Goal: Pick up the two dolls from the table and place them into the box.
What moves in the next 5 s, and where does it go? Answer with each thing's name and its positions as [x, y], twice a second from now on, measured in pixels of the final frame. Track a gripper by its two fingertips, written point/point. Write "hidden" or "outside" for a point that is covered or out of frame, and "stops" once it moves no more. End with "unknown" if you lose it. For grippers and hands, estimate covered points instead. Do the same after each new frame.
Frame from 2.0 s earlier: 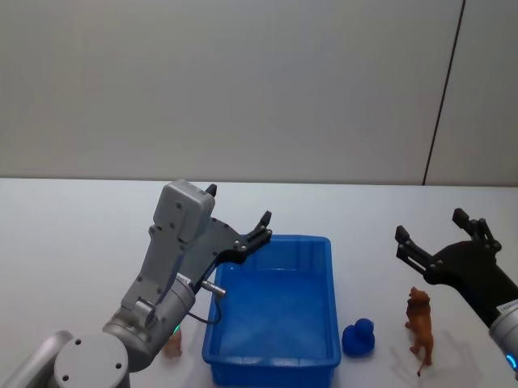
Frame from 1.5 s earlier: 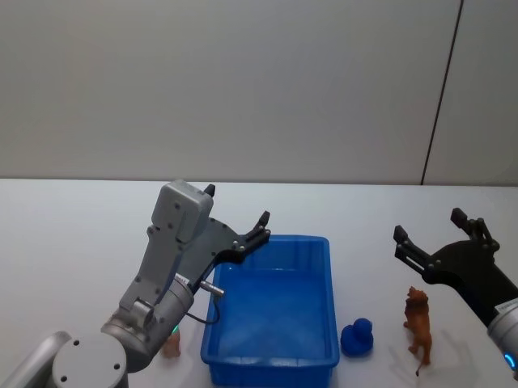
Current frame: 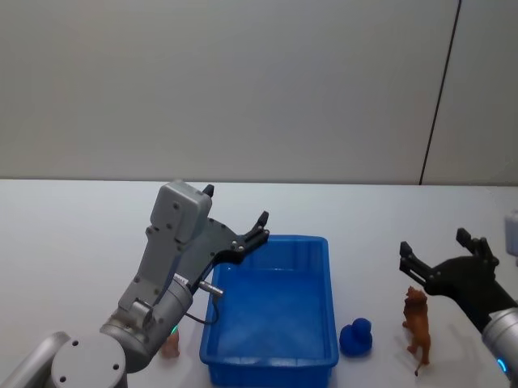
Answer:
brown toy lion: [419, 327] [419, 327] [419, 327] [419, 327] [415, 312] [411, 297] [406, 283] [366, 293] [326, 303] [292, 315] [280, 323]
robot's right gripper: [402, 251]/[455, 237] [409, 286]/[462, 273] [406, 313]/[459, 301] [397, 329]/[448, 317] [396, 335]/[429, 328] [409, 327]/[424, 324] [395, 297]/[410, 293] [349, 281]/[363, 274] [297, 283]/[311, 274] [271, 286]/[302, 264] [290, 280]/[333, 254]

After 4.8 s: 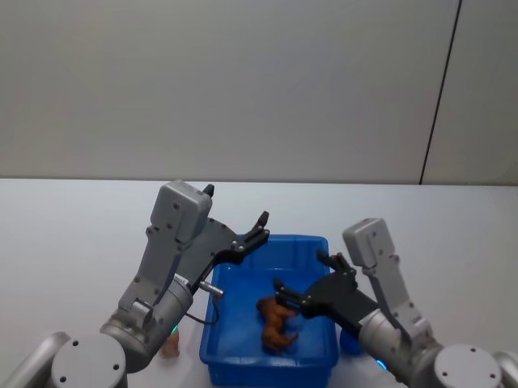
blue rubber duck: [358, 337] [358, 337] [358, 337] [358, 337] [358, 337] [359, 336] [355, 308] [352, 280] [342, 270] [328, 272] [314, 274]
robot's right gripper: [276, 284]/[318, 257] [318, 279]/[363, 256] [350, 294]/[395, 272] [350, 318]/[392, 295] [344, 331]/[380, 309] [350, 331]/[369, 319] [354, 321]/[365, 314] [352, 278]/[362, 273] [336, 247]/[344, 243] [296, 263]/[315, 250] [267, 272]/[305, 248]

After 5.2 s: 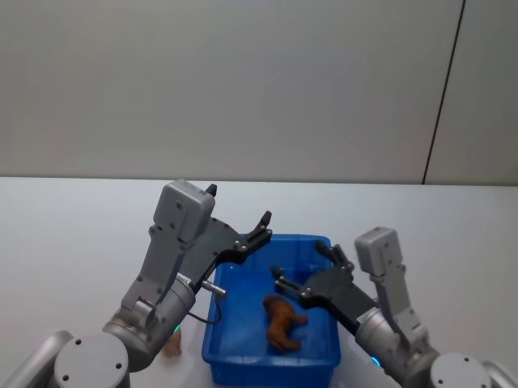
pink toy pig: [169, 325] [169, 325] [169, 325] [169, 325] [169, 325] [169, 325] [169, 325] [169, 325] [169, 324] [166, 322] [166, 302]
robot's left gripper: [209, 187]/[261, 213] [209, 187]/[261, 213] [205, 191]/[256, 216] [178, 221]/[231, 238] [143, 264]/[196, 271] [129, 296]/[182, 298] [131, 309]/[182, 312] [136, 317]/[187, 320] [149, 323]/[180, 324] [155, 324]/[174, 325] [153, 303]/[172, 305]
robot's right gripper: [274, 271]/[315, 246] [322, 261]/[366, 242] [354, 258]/[401, 243] [364, 258]/[411, 244] [366, 258]/[414, 244] stops

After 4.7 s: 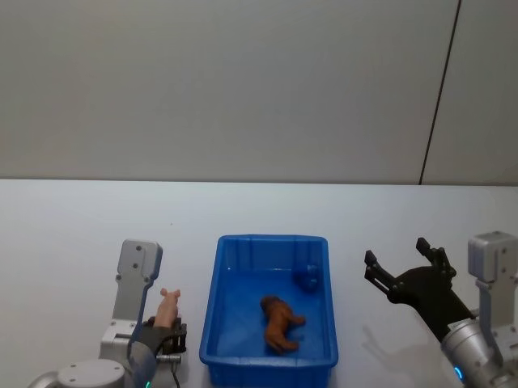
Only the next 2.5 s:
pink toy pig: [165, 321] [167, 290] [193, 259] [219, 284] [245, 308] [261, 323]
robot's left gripper: [154, 320]/[173, 321] [157, 287]/[177, 290] [186, 257]/[205, 263] [223, 245]/[249, 257] [249, 240]/[291, 269] [260, 241]/[302, 273]

